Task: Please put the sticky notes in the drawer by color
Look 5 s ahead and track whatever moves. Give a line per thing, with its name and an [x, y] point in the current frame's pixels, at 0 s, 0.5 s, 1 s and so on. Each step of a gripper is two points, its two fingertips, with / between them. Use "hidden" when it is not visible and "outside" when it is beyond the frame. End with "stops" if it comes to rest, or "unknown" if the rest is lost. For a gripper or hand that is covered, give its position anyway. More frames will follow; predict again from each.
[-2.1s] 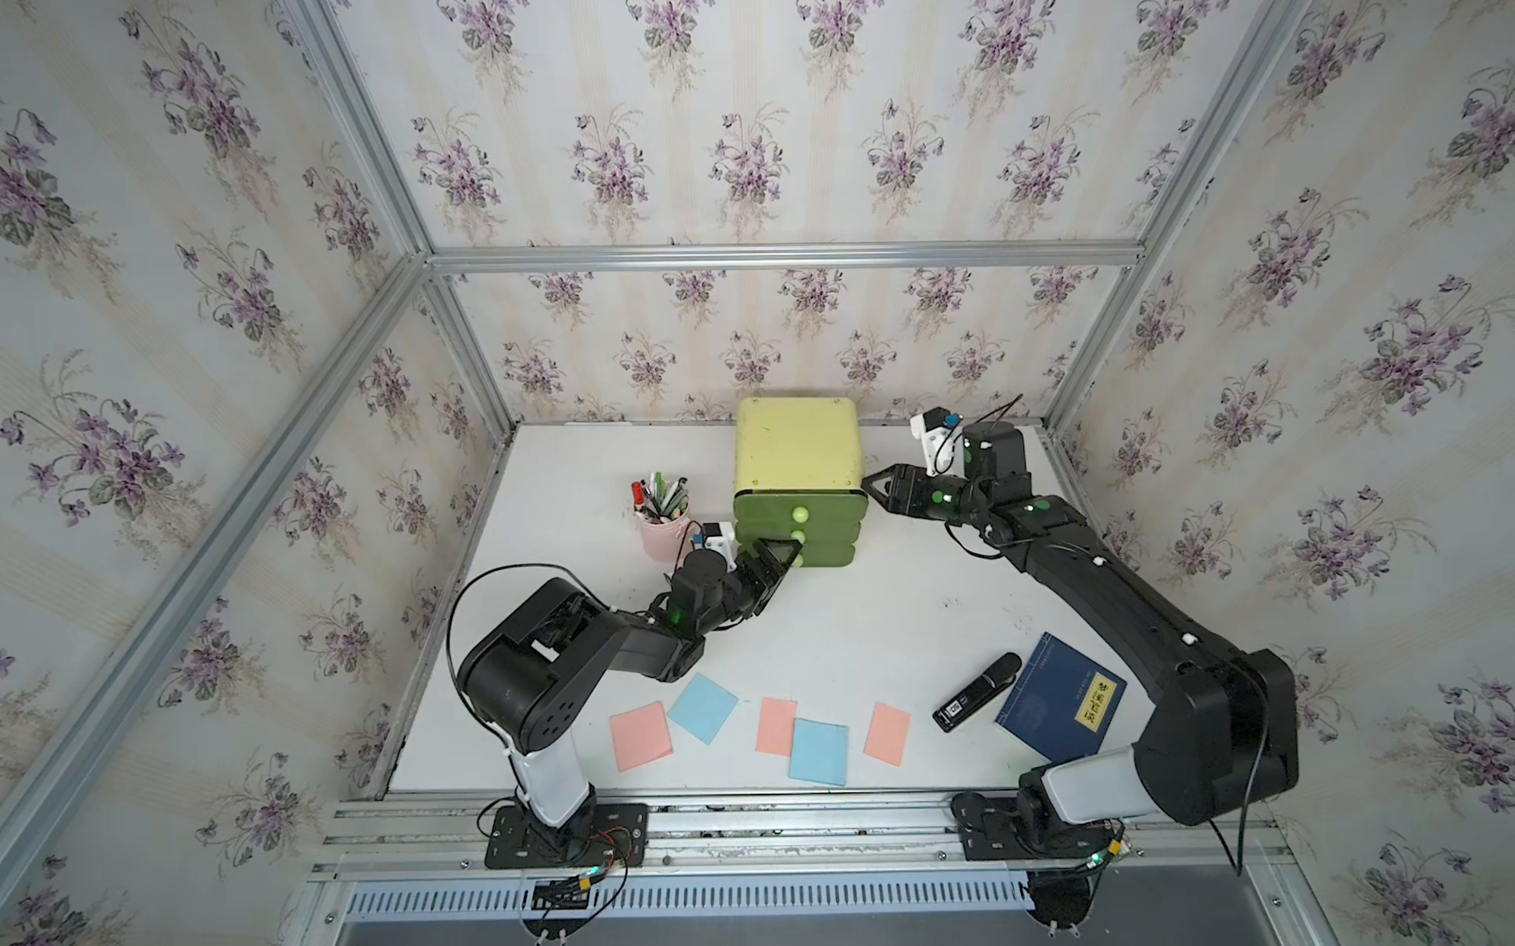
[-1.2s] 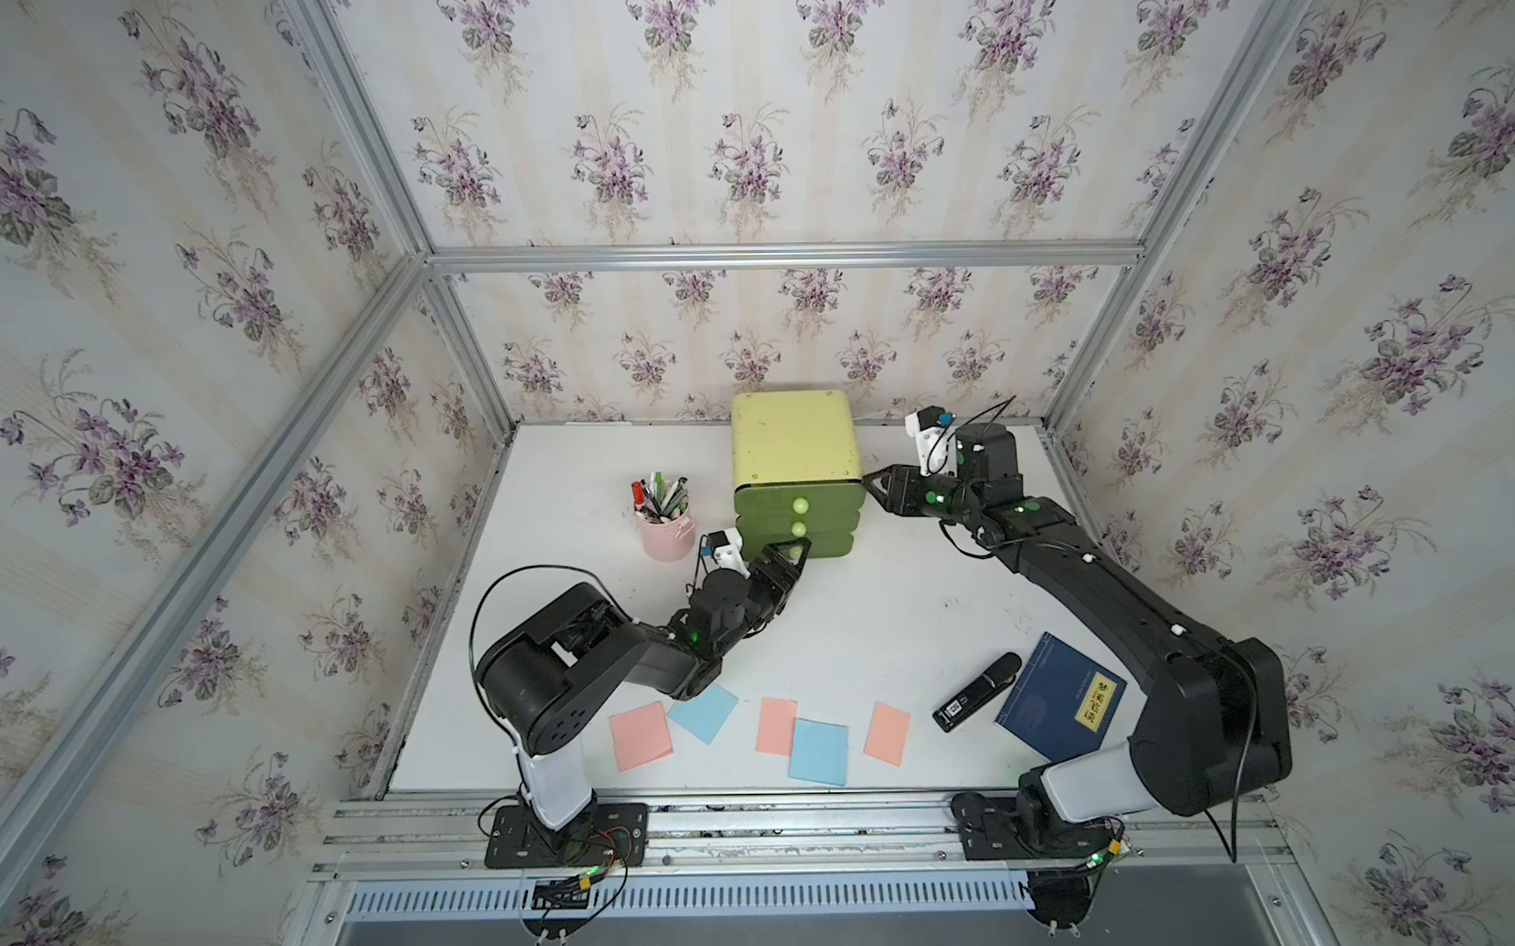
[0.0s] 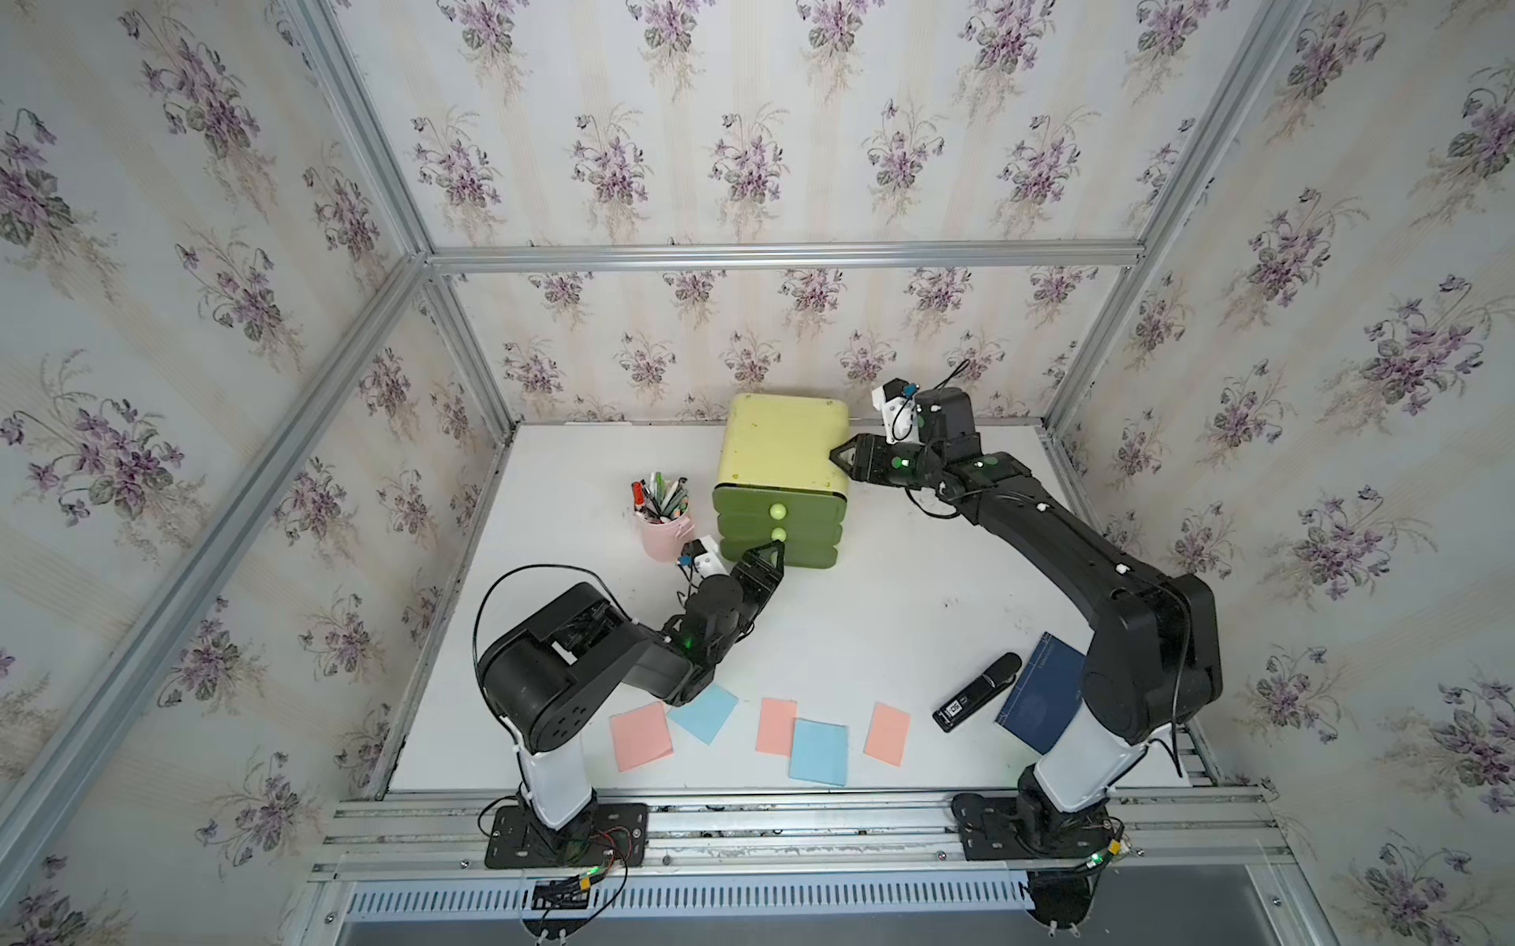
green drawer with knob: [781, 504] [781, 504] [781, 504] [781, 504] [778, 524] [774, 548] [772, 558] stops
robot's left gripper: [768, 567]/[782, 544] [770, 552]/[778, 535] [778, 538]/[783, 526] [778, 531]/[780, 525] [772, 552]/[775, 546] [774, 588]/[777, 581] [763, 604]/[774, 587] [745, 620]/[770, 589] [717, 648]/[763, 626] [673, 691]/[737, 704] [679, 702]/[737, 724]
robot's right gripper: [831, 454]/[853, 457] [832, 446]/[855, 449] [832, 455]/[854, 458] [831, 454]/[854, 458] [828, 450]/[851, 454] [828, 448]/[851, 452] [826, 448]/[851, 453] [828, 445]/[855, 451] [882, 453]/[912, 458] [902, 518]/[932, 520] [898, 550]/[922, 550]

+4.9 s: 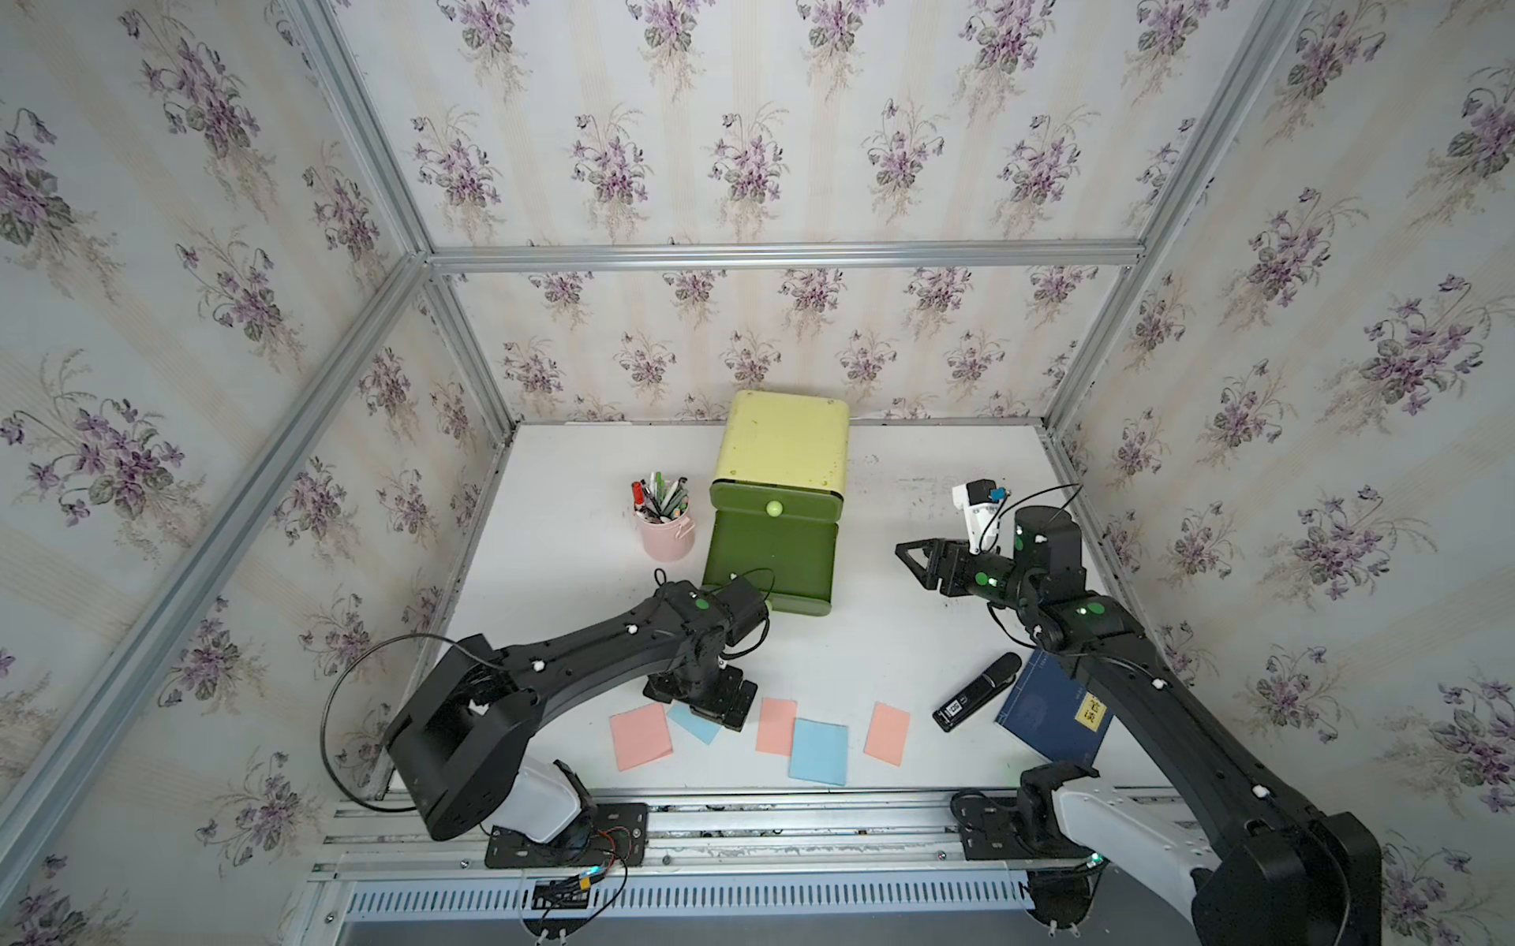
blue sticky note pad: [703, 707] [703, 707] [703, 707] [703, 707] [698, 705] hidden hidden hidden hidden [743, 565] [743, 569]
robot's left gripper: [675, 701]/[735, 723] [675, 697]/[732, 718] [670, 704]/[725, 727] [680, 719]/[721, 736] [694, 701]/[732, 711] [688, 642]/[729, 647] [697, 577]/[740, 584] [713, 561]/[756, 568] stops
robot's right gripper: [898, 548]/[923, 548] [895, 548]/[919, 548] [896, 552]/[920, 552] [897, 553]/[921, 553] [859, 581]/[878, 575] [801, 632]/[818, 617] [818, 616]/[842, 602] [823, 618]/[847, 604] [825, 621]/[850, 606] [824, 622]/[850, 608] [829, 634]/[856, 624]

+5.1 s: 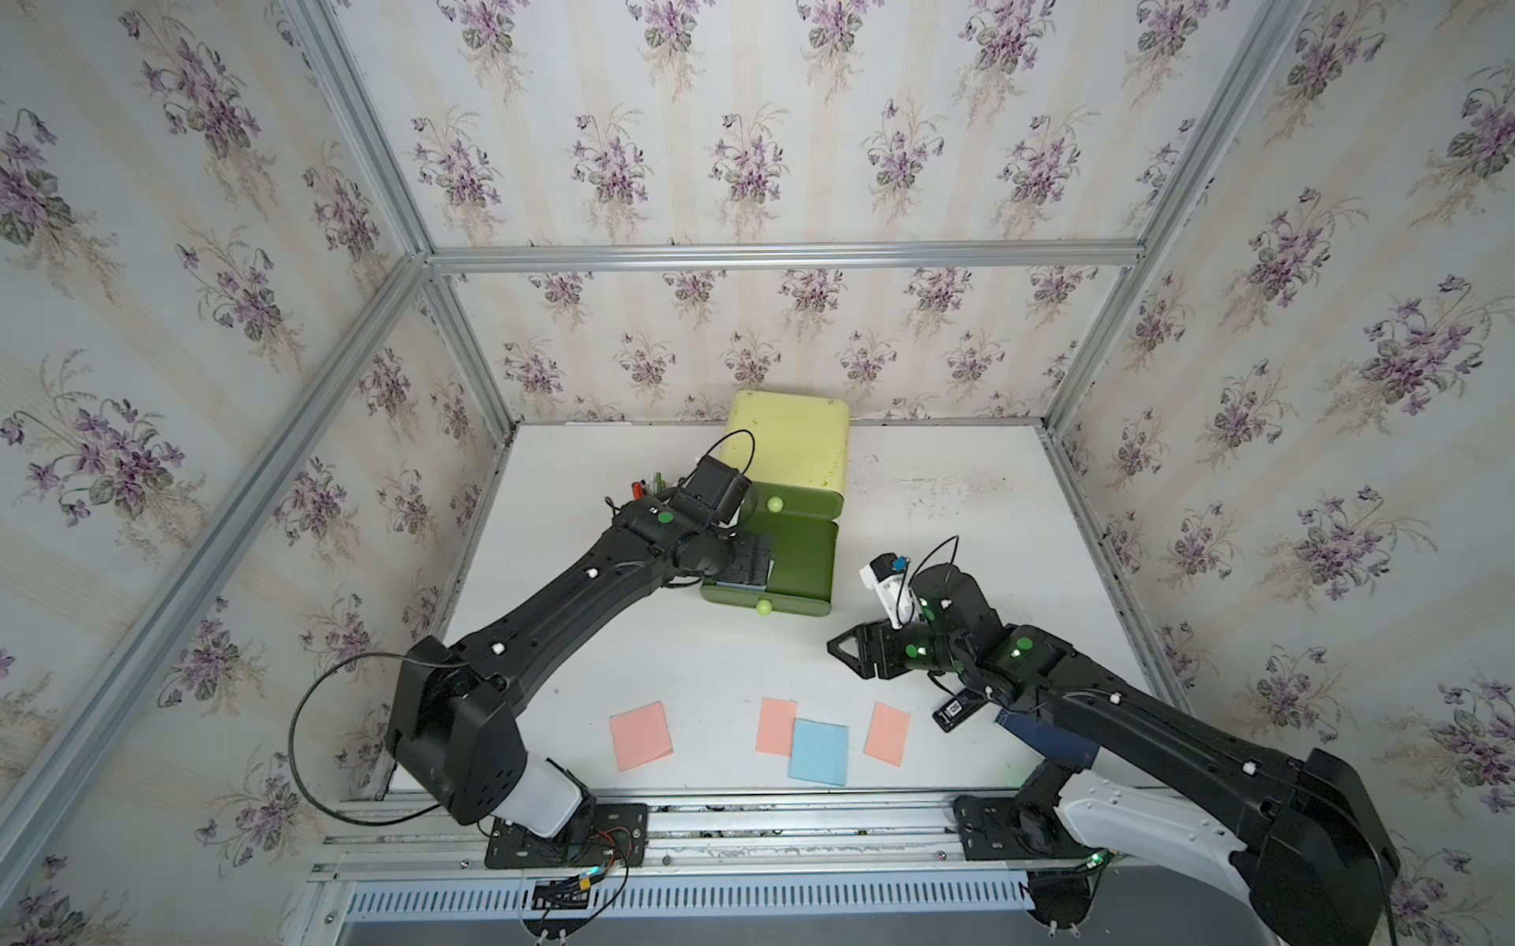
blue sticky note pad: [819, 752] [817, 752] [815, 752] [816, 751] [817, 733] [820, 716] [824, 714] [821, 716] [819, 715] [823, 713] [825, 700]
robot's left gripper: [711, 560]/[766, 565] [711, 589]/[767, 592] [703, 603]/[760, 606] [701, 608]/[758, 612] [700, 610]/[757, 614] [699, 614]/[756, 618] [697, 608]/[754, 612] stops
robot's right gripper: [828, 647]/[857, 638] [817, 747]/[862, 739] [791, 752]/[850, 740] [792, 750]/[850, 735] [803, 738]/[852, 724] [803, 709]/[857, 684] [799, 717]/[858, 706] [786, 716]/[842, 709] [798, 720]/[853, 709] [805, 724]/[856, 710] [803, 704]/[846, 695]

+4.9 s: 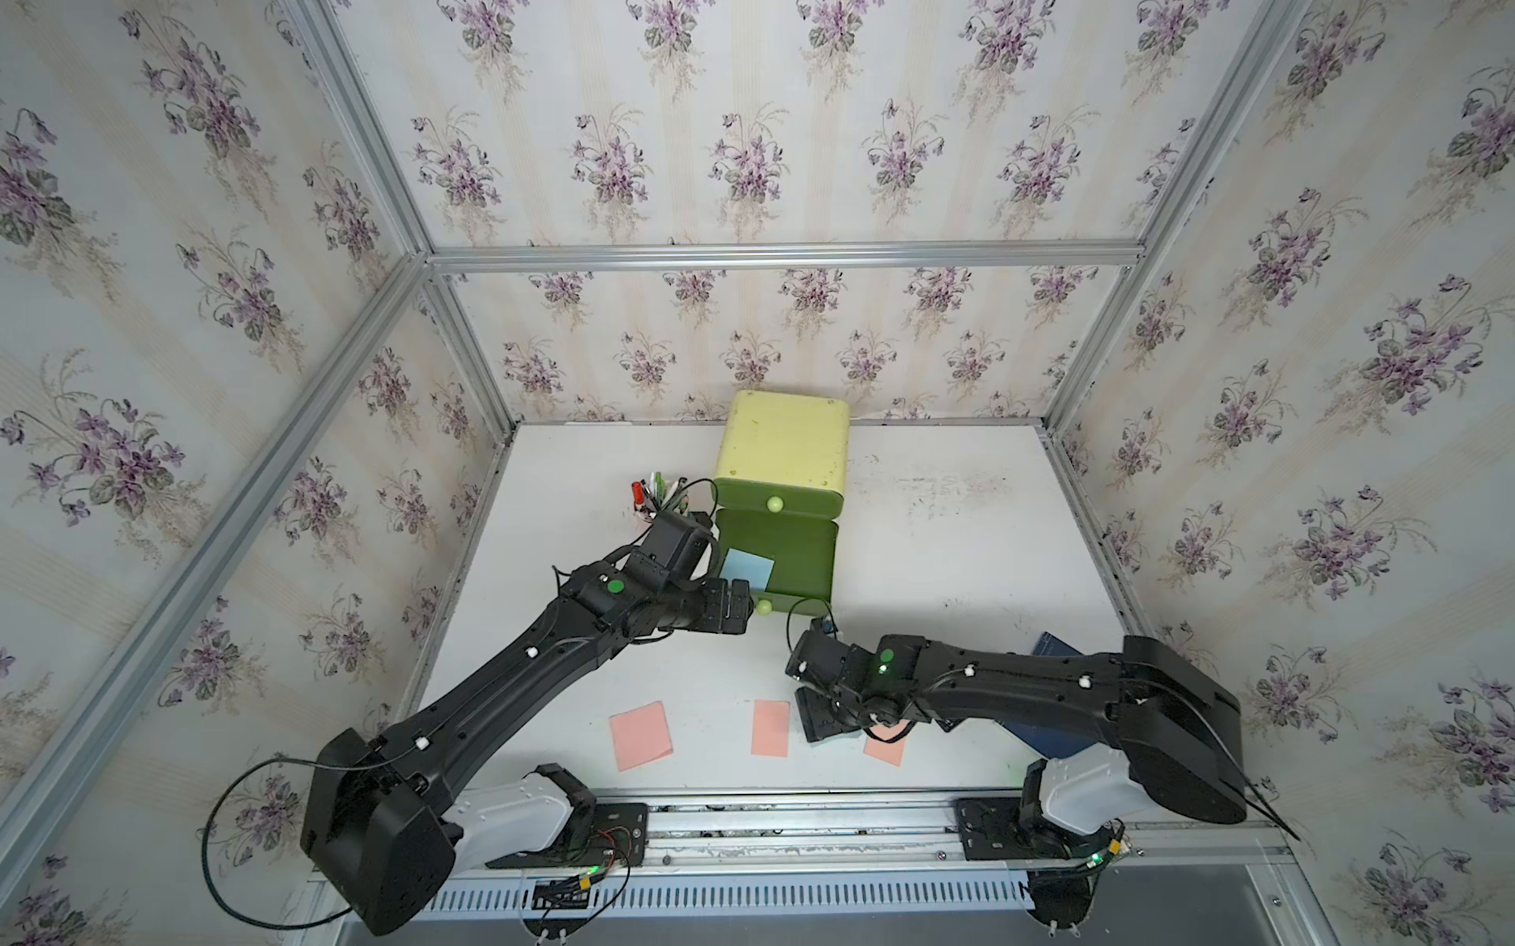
blue sticky note pad: [829, 712] [807, 631] [795, 578] [795, 575] stops
robot's left gripper: [692, 603]/[750, 607] [693, 591]/[751, 591] [689, 603]/[746, 602] [697, 615]/[753, 616] [703, 613]/[759, 615] [703, 609]/[760, 611] [726, 631]/[773, 624] [746, 634]/[786, 621] [745, 622]/[781, 610] [749, 620]/[784, 607] [754, 594]/[793, 582]
robot's right gripper: [805, 717]/[849, 706] [785, 620]/[827, 617] [768, 572]/[815, 572] [771, 561]/[818, 563] [779, 562]/[829, 565] [778, 562]/[833, 564] [798, 527]/[840, 531] [839, 436]/[871, 445] [840, 396]/[864, 404] [829, 406]/[848, 413] [827, 410]/[846, 416]

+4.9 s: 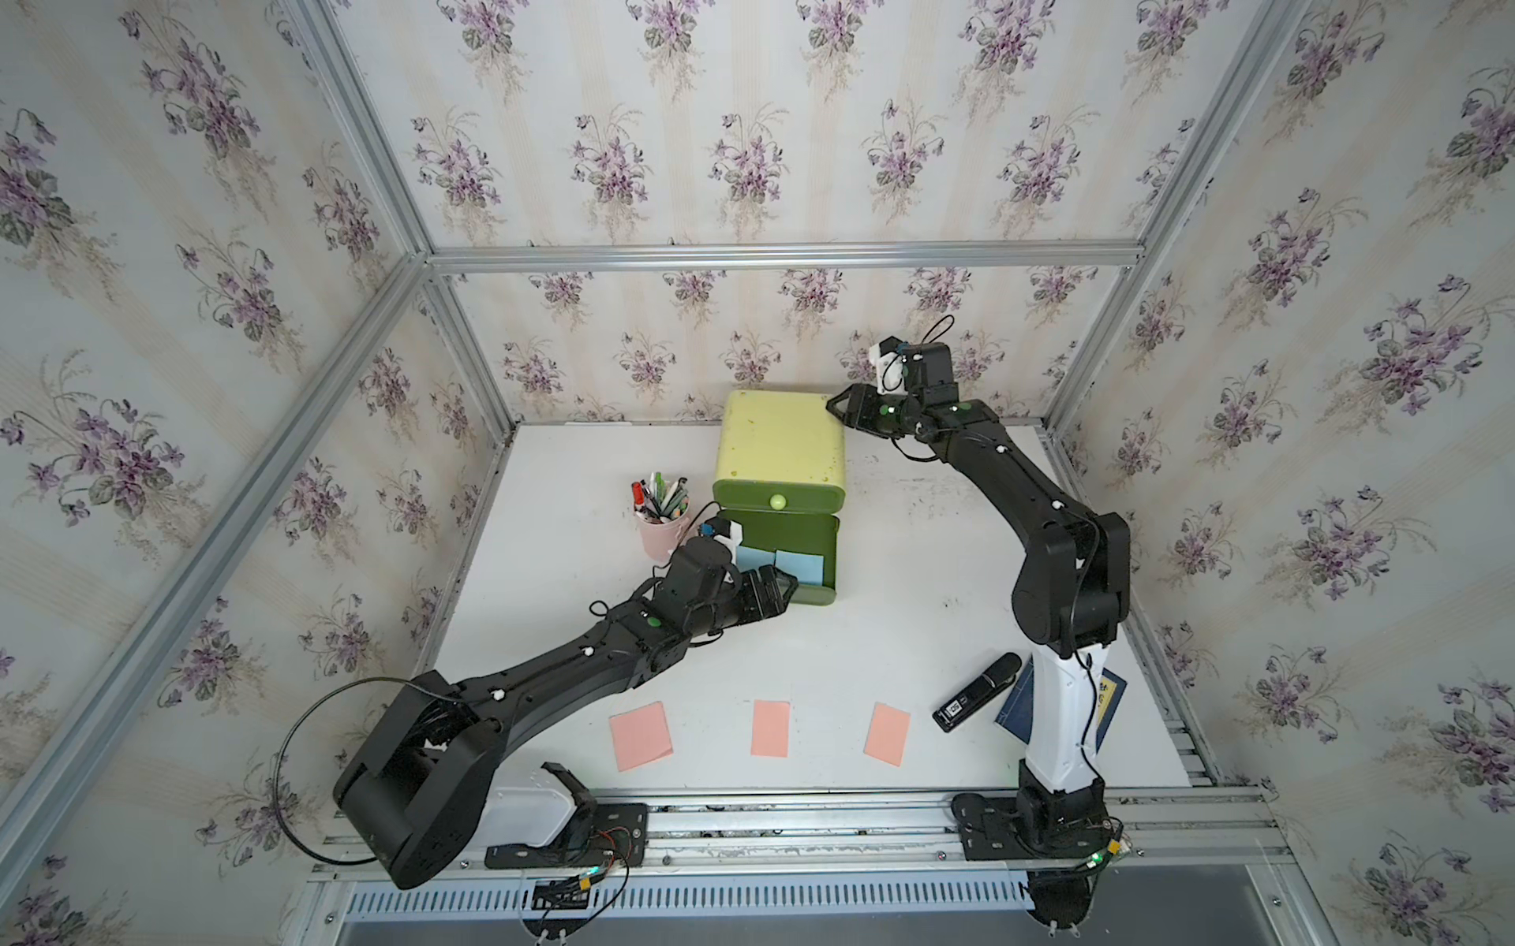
green drawer with knob: [774, 553] [765, 537] [772, 517] [777, 502] [780, 489] stops
blue sticky note pad: [750, 565] [743, 542] [749, 521] [757, 506] [760, 497] hidden hidden hidden hidden hidden hidden
blue sticky note pad: [798, 570] [788, 551] [794, 531] [799, 514] [802, 504] hidden hidden hidden hidden hidden hidden
robot's left gripper: [757, 593]/[795, 582] [754, 572]/[792, 561] [756, 545]/[795, 536] [762, 526]/[801, 520] [781, 502]/[804, 501] [785, 495]/[807, 494] [774, 500]/[806, 495] [775, 544]/[803, 529] [768, 574]/[789, 547] [753, 568]/[773, 537] [762, 558]/[777, 529]
robot's right gripper: [827, 409]/[846, 416] [831, 409]/[851, 415] [836, 407]/[861, 415] [837, 402]/[861, 410] [837, 404]/[861, 411] [835, 405]/[861, 413] [854, 390]/[883, 401] [869, 498]/[896, 503] [861, 511]/[891, 500] [834, 515]/[860, 499] [828, 501]/[847, 490]

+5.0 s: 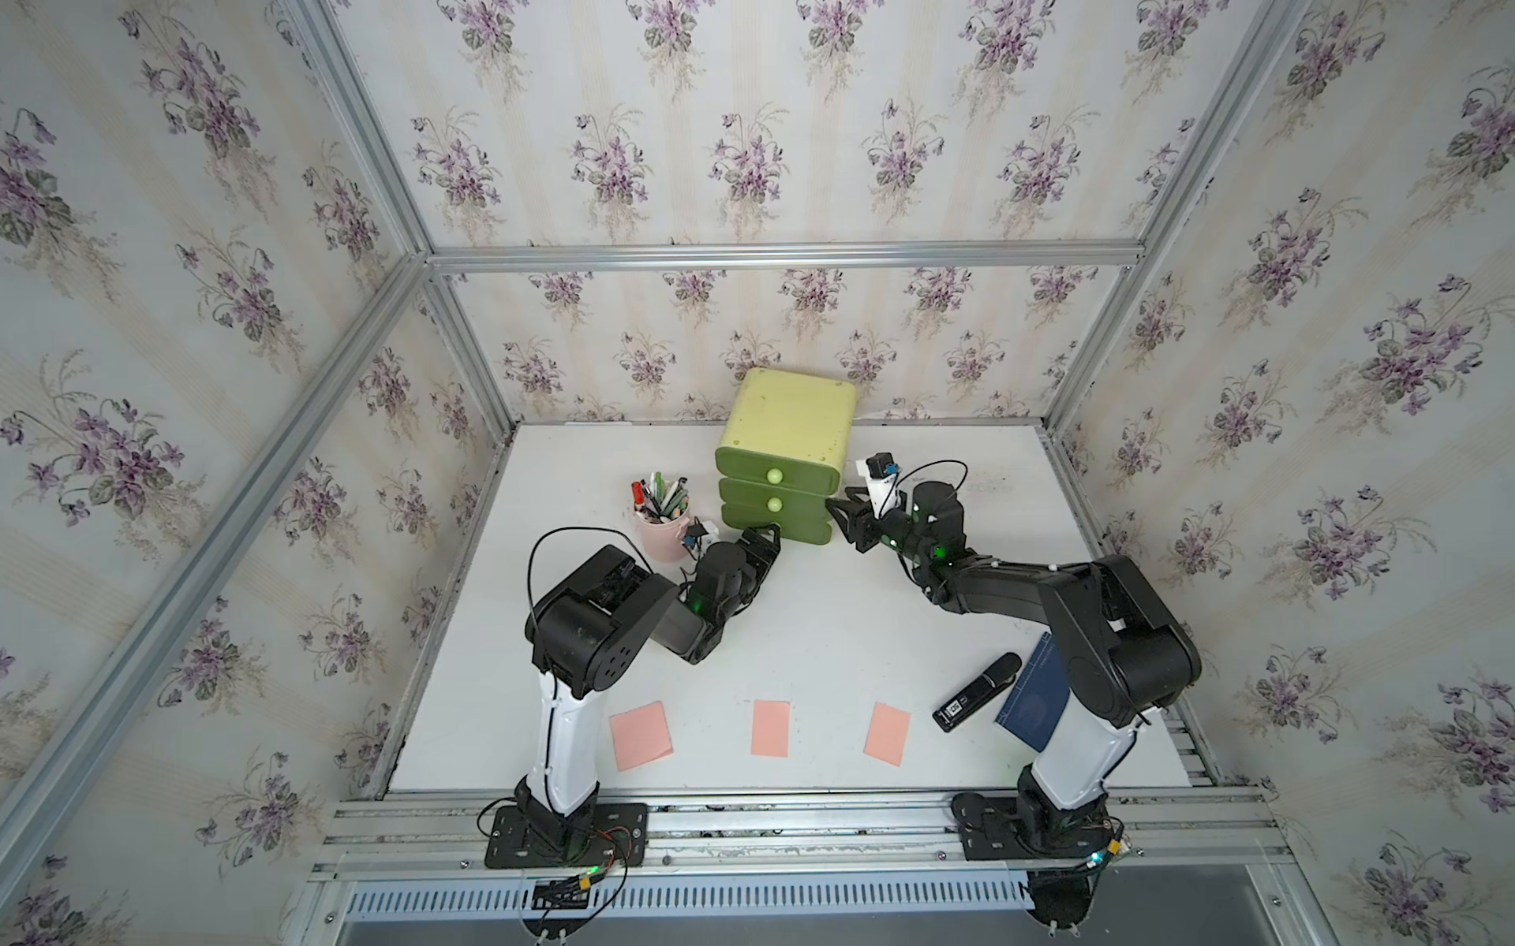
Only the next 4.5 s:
green drawer with knob: [779, 506] [779, 506] [779, 506] [779, 506] [781, 504] [779, 519] [779, 545] stops
robot's left gripper: [762, 558]/[777, 529] [765, 550]/[774, 528] [772, 539]/[777, 524] [775, 534]/[777, 524] [778, 532]/[780, 526] [776, 549]/[777, 542] [777, 587]/[778, 580] [777, 608]/[780, 597] [769, 619]/[778, 590] [751, 621]/[773, 592]

